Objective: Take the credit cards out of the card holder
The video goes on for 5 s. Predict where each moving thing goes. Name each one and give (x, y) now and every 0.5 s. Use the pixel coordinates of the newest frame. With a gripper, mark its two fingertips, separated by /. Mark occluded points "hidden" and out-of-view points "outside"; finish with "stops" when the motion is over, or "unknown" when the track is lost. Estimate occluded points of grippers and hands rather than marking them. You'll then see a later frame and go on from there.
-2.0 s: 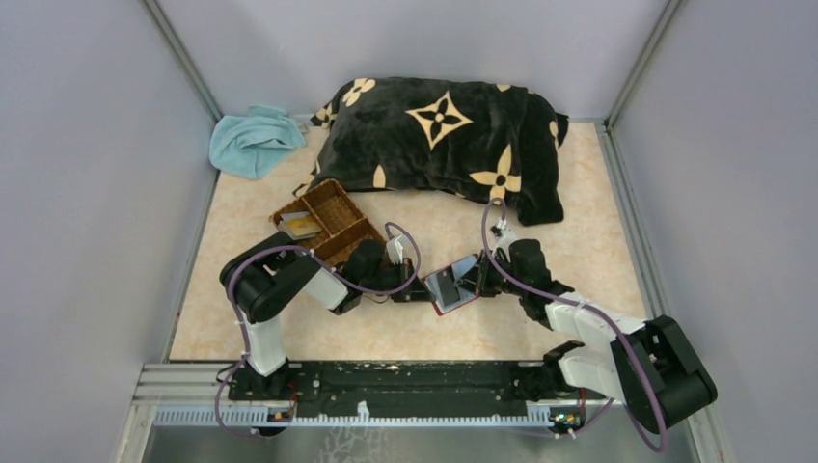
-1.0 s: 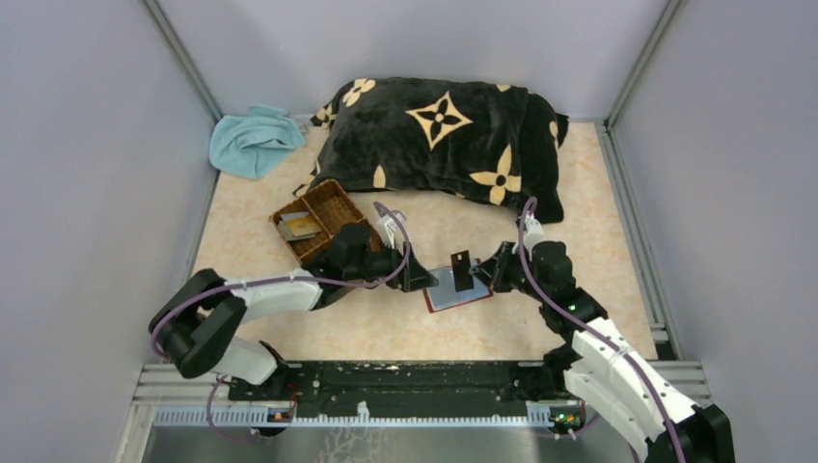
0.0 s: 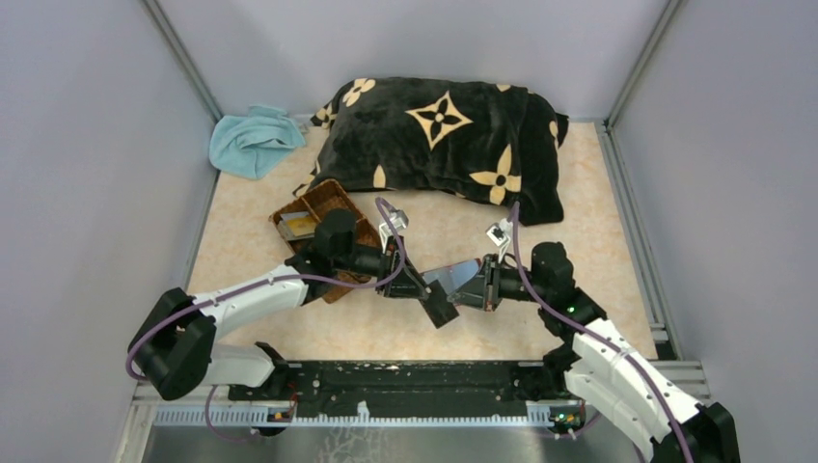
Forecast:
black credit card: (438, 304) (436, 307) (423, 269) (374, 253) (324, 237) (283, 224) (284, 225) (293, 229) (307, 237) stops
robot's left gripper: (429, 289)/(429, 296) (428, 297)/(428, 297) (412, 261)/(412, 261) (304, 212)/(304, 212) (271, 223)/(271, 223) (271, 226)/(271, 226) (274, 231)/(274, 231) (273, 228)/(276, 223) (270, 221)/(274, 216) (310, 221)/(310, 221) (352, 227)/(359, 226)
robot's right gripper: (448, 296)/(448, 296) (446, 299)/(446, 299) (456, 277)/(464, 275) (458, 288)/(466, 286) (457, 291)/(464, 289) (455, 292)/(462, 291) (454, 293)/(462, 292) (454, 294)/(462, 293) (455, 296)/(462, 294) (457, 295)/(458, 295) (460, 290)/(469, 289)

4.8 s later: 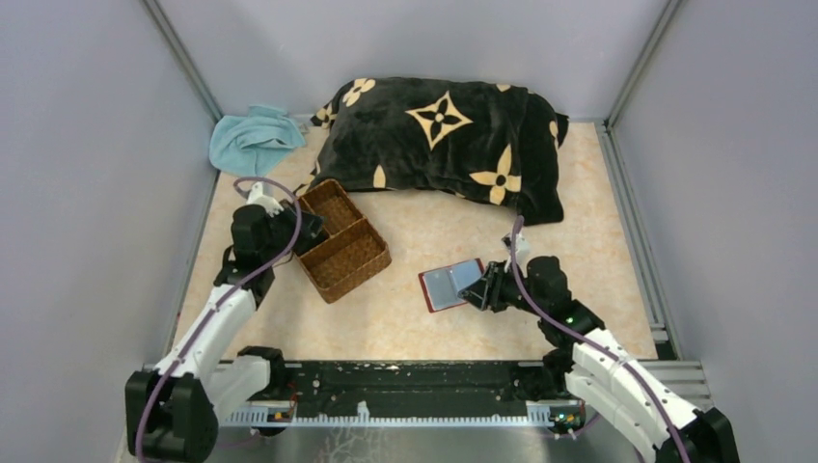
robot's left gripper: (321, 219)/(324, 218) (419, 279)/(419, 279) (391, 267)/(391, 267) (362, 277)/(362, 277) (359, 281)/(359, 281) (358, 281)/(358, 281) (375, 288)/(375, 288) (418, 282)/(418, 282) (450, 282)/(450, 282) (464, 286)/(464, 286) (459, 289)/(459, 289)
robot's right gripper: (460, 292)/(466, 291) (462, 289)/(462, 289) (438, 281)/(451, 276) (429, 287)/(443, 281) (429, 289)/(443, 282) (435, 284)/(435, 284) (437, 278)/(437, 277) (454, 278)/(455, 278) (464, 275)/(473, 273) (470, 274)/(476, 273) (472, 287)/(476, 287)

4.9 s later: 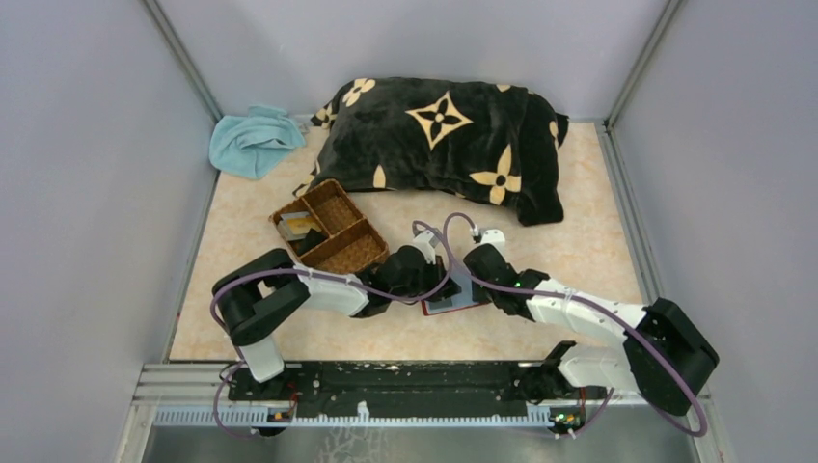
robot's left gripper: (460, 289)/(460, 289) (454, 289)/(454, 289) (462, 289)/(462, 289) (439, 286)/(440, 287) (389, 282)/(393, 281) (374, 286)/(378, 285) (374, 287)/(378, 287) (373, 290)/(377, 290) (373, 291)/(376, 290) (377, 292)/(381, 292) (395, 292)/(398, 292)
robot's right gripper: (475, 288)/(479, 287) (458, 288)/(462, 288) (474, 272)/(478, 272) (456, 282)/(466, 281) (418, 289)/(441, 280) (424, 289)/(441, 283) (425, 289)/(442, 283) (427, 289)/(440, 284) (430, 287)/(434, 285) (430, 281)/(433, 280) (429, 285)/(442, 281)

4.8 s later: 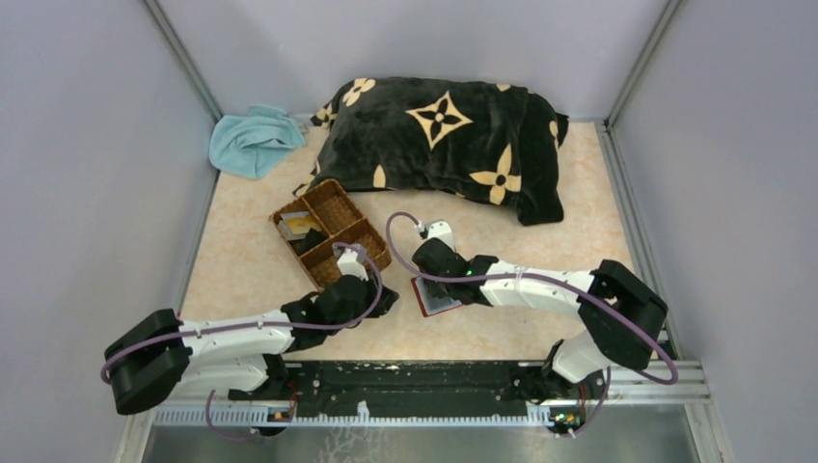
robot's right gripper: (430, 284)/(442, 280) (424, 289)/(434, 284) (418, 288)/(428, 284) (420, 289)/(428, 286) (423, 287)/(423, 287) (421, 284)/(421, 284) (420, 290)/(428, 286) (424, 290)/(430, 287) (426, 288)/(426, 288) (431, 284)/(431, 284) (424, 283)/(437, 277)

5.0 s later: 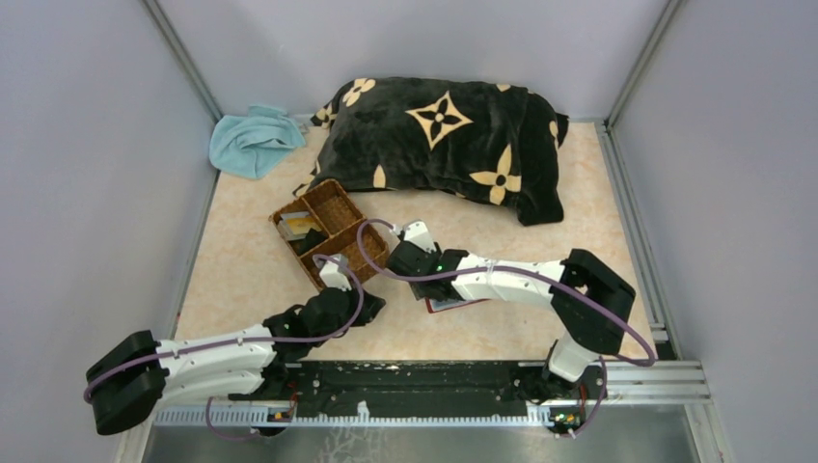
grey credit card: (426, 284) hidden hidden (441, 289) (442, 289) (438, 290) stops
robot's left gripper: (380, 301)/(383, 300) (380, 301)/(383, 301) (380, 301)/(383, 301) (380, 301)/(383, 301) (410, 296)/(419, 298) (423, 287)/(423, 287) (429, 294)/(429, 294) (422, 295)/(422, 295) (419, 297)/(419, 297) (421, 300)/(421, 300) (427, 299)/(427, 299)
robot's right gripper: (424, 283)/(437, 277) (428, 289)/(432, 287) (430, 287)/(430, 287) (438, 279)/(438, 279) (463, 281)/(463, 281) (457, 285)/(457, 285) (451, 291)/(451, 291) stops

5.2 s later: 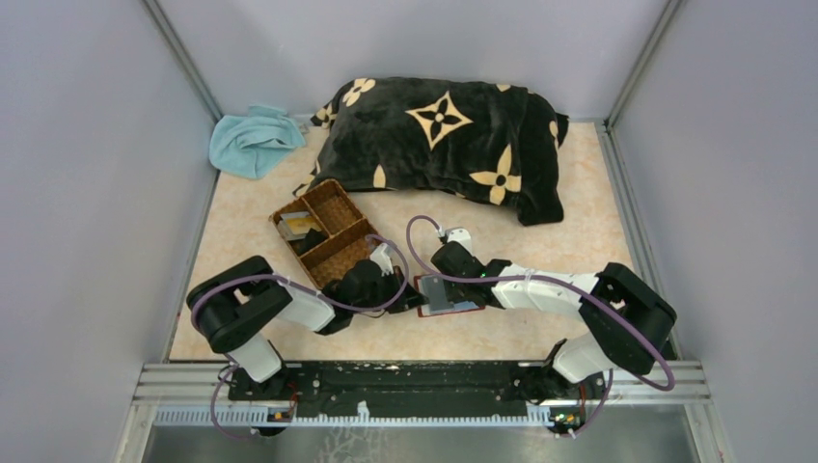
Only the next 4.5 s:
red card holder: (449, 293) (449, 293) (450, 291) (453, 290) (458, 289) (459, 289) (461, 289) stops
grey credit card: (437, 293) (441, 291) (445, 289) (449, 288) stops
robot's left gripper: (428, 300)/(428, 300) (434, 295)/(434, 295) (439, 291)/(439, 291) (440, 291)/(440, 291) (441, 292)/(441, 292) (443, 289)/(443, 289) (444, 289)/(444, 289) (444, 289)/(444, 289) (444, 289)/(444, 289) (453, 287)/(453, 287)
robot's right gripper: (451, 291)/(451, 291) (452, 290)/(452, 290) (450, 289)/(450, 289) (453, 282)/(453, 282) (445, 280)/(458, 277) (442, 279)/(455, 276) (441, 278)/(454, 274) (445, 275)/(457, 272) (453, 270)/(465, 268) (460, 275)/(472, 273)

